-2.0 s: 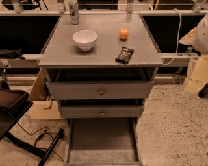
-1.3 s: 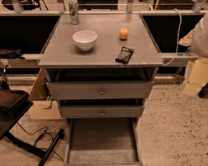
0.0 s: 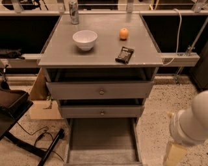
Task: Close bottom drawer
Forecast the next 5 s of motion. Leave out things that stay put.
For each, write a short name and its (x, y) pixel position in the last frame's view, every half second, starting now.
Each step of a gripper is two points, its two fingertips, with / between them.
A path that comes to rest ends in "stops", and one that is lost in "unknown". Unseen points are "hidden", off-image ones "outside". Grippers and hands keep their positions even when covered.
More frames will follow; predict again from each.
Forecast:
robot gripper: (168, 113)/(166, 165) (164, 131)/(163, 165) (162, 137)/(160, 165) (157, 145)/(155, 165) (150, 157)/(148, 165) (145, 165)/(143, 165) outside outside outside outside outside

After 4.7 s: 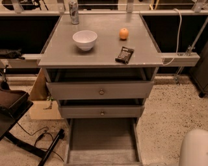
gray wooden drawer: (103, 140) (103, 140) (103, 139) (103, 138) (103, 137) (102, 135) (102, 132) (102, 130) (103, 127) (102, 126) (102, 123)
robot gripper: outside outside outside outside (135, 165)/(133, 165) (133, 163)/(131, 165) (131, 161)/(130, 164) (130, 159)/(129, 161) (131, 156)/(130, 159) (130, 154)/(129, 156) (132, 148)/(131, 150)

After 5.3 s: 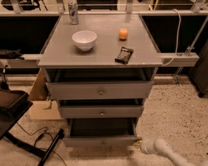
gray wooden drawer: (102, 121) (102, 118) (102, 116) (102, 114) (102, 112) (102, 112) (102, 112) (102, 110) stops
robot gripper: (134, 144)/(133, 146) (135, 138)/(134, 140) (136, 134)/(135, 137) (136, 131)/(135, 134) (136, 128)/(135, 131) (136, 128)/(135, 131) (136, 126)/(133, 136) (140, 121)/(134, 140) (140, 121)/(134, 139) (139, 126)/(136, 133) (144, 130)/(144, 132)

